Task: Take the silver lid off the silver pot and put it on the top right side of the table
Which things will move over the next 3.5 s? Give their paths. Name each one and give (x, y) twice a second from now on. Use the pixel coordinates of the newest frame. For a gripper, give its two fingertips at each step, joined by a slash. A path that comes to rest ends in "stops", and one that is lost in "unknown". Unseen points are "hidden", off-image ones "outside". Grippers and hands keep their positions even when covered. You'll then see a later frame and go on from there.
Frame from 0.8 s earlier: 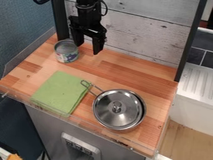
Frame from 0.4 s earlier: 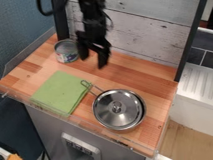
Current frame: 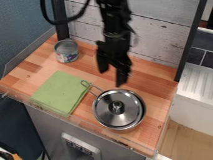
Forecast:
silver lid: (117, 109) (117, 109) (117, 109) (117, 109) (120, 104) (133, 85) (141, 73) (142, 78)
black robot gripper: (103, 72)/(119, 86) (118, 90)/(132, 107) (116, 100)/(126, 113) (116, 105)/(122, 113) (119, 101)/(125, 105) (132, 81)/(138, 85) (139, 70)/(144, 74) (140, 75)/(146, 78)

